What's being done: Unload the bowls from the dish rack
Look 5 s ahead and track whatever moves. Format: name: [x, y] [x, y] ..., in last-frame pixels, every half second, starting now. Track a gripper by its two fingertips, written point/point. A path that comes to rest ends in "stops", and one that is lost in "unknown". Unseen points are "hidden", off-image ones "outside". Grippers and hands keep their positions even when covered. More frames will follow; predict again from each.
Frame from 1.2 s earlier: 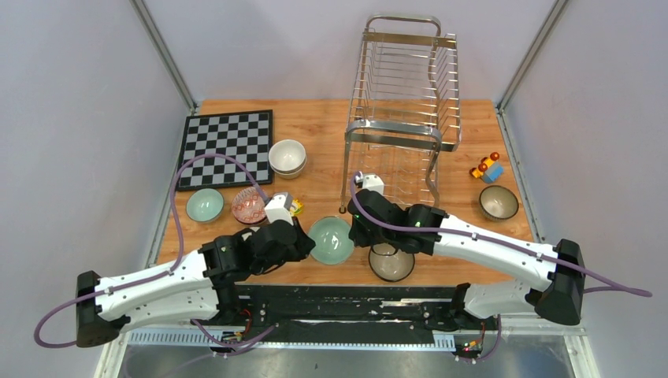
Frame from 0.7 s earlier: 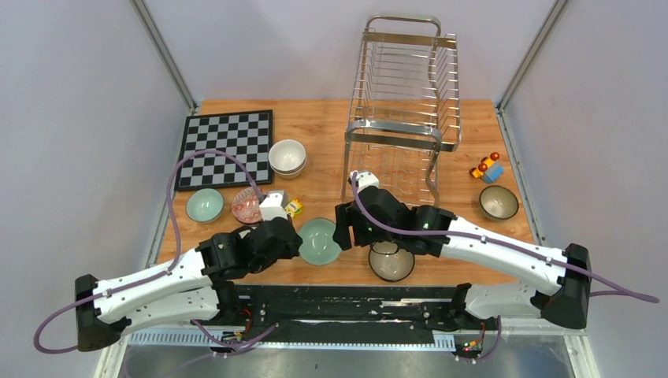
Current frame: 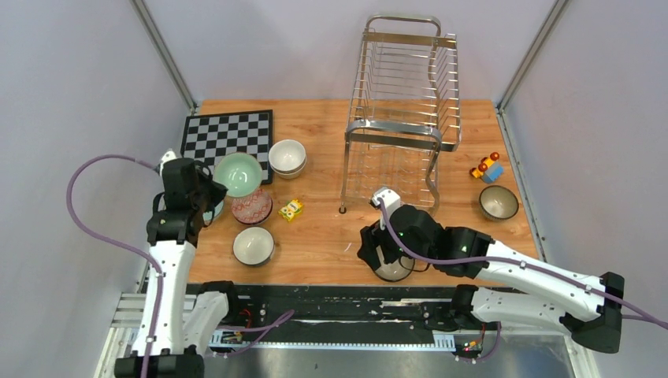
pale green bowl: [238, 174] [213, 186] [197, 189] [203, 194] [204, 194] [205, 196] stops
robot's left gripper: [222, 187]/[223, 186] [199, 207]/[199, 206] [192, 208]/[192, 207] [199, 211]/[199, 211] [200, 211]/[200, 211] [200, 213]/[200, 213] [200, 215]/[200, 215] [199, 215]/[199, 209] [196, 215]/[197, 206] [194, 216]/[195, 203] [187, 210]/[189, 196]
robot's right gripper: [358, 253]/[377, 239] [361, 261]/[377, 245] [358, 266]/[373, 250] [341, 263]/[356, 247] stops

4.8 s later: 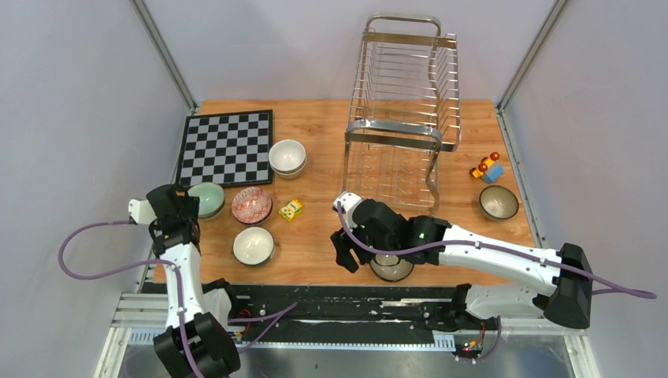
robot's left gripper: [189, 212]/[191, 198] [182, 211]/[185, 195] [185, 205]/[191, 187] [202, 163]/[223, 149] [210, 169]/[242, 160] [185, 216]/[204, 193] [193, 220]/[200, 205] [197, 214]/[197, 213] [197, 212]/[197, 212] [198, 180]/[199, 179] [230, 165]/[235, 164]
robot's right gripper: [337, 261]/[352, 245] [337, 261]/[352, 245] [338, 261]/[353, 245] [354, 236]/[371, 218] [378, 207]/[400, 192] [365, 239]/[382, 222] [365, 249]/[380, 230] [367, 251]/[382, 232] [368, 251]/[382, 232] [366, 251]/[381, 233] [368, 240]/[385, 223]

